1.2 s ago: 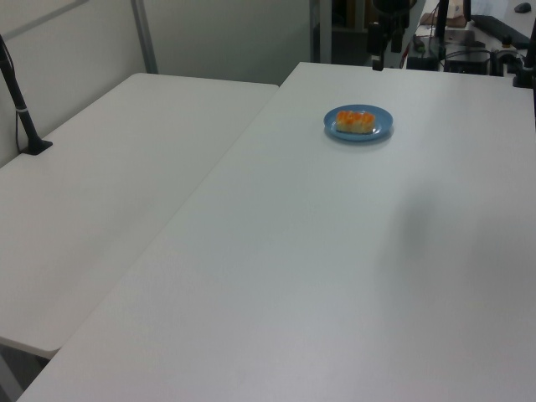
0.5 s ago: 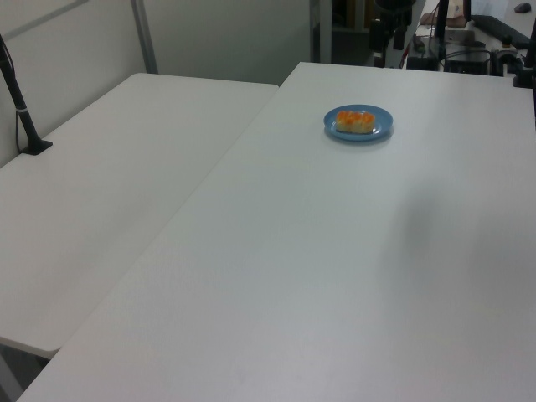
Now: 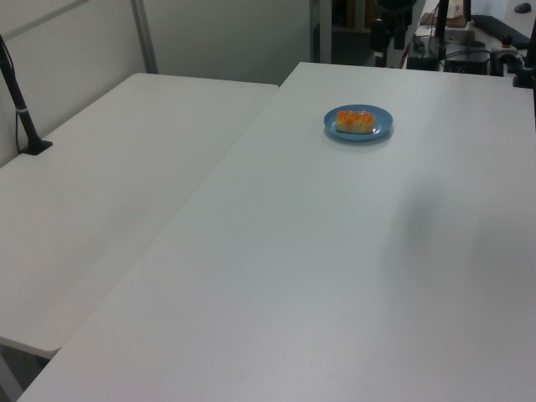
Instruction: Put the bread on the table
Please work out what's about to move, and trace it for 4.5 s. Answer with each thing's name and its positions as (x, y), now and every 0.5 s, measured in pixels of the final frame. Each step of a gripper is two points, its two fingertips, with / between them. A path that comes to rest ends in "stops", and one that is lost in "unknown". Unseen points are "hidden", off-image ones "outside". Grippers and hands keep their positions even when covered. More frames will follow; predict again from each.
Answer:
bread roll: (355, 122) (355, 122) (355, 122) (355, 122) (355, 122) (355, 121) (353, 113) (339, 115) (317, 163) (317, 196)
gripper: (399, 50)/(382, 66) (388, 53)/(373, 69) (365, 88)/(352, 104) (357, 99)/(344, 115) (361, 109)/(348, 125) (360, 113)/(348, 129) (352, 113)/(347, 119) (339, 110)/(335, 116) (309, 171)/(303, 179) (318, 171)/(304, 192)

